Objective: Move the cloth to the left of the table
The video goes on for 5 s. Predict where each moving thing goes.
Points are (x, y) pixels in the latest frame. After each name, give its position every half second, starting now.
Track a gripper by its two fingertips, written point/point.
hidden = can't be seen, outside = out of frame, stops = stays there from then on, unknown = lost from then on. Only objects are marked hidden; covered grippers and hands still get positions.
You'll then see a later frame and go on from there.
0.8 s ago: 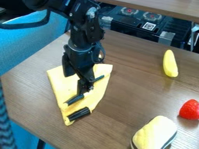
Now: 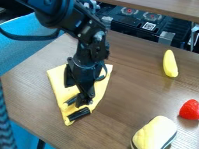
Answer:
yellow cloth with black tape: (79, 86) (79, 86) (79, 86) (79, 86) (79, 86) (79, 83) (78, 79) (77, 75) (76, 69) (74, 65) (67, 63)
black robot gripper: (67, 87)/(78, 107) (65, 90)/(73, 108) (64, 94)/(69, 107) (65, 99)/(68, 102) (74, 79)/(77, 80) (76, 60)/(79, 62) (72, 47)/(74, 48) (67, 35)/(69, 36) (58, 26)/(61, 28) (48, 24)/(51, 25) (36, 29)/(39, 30)

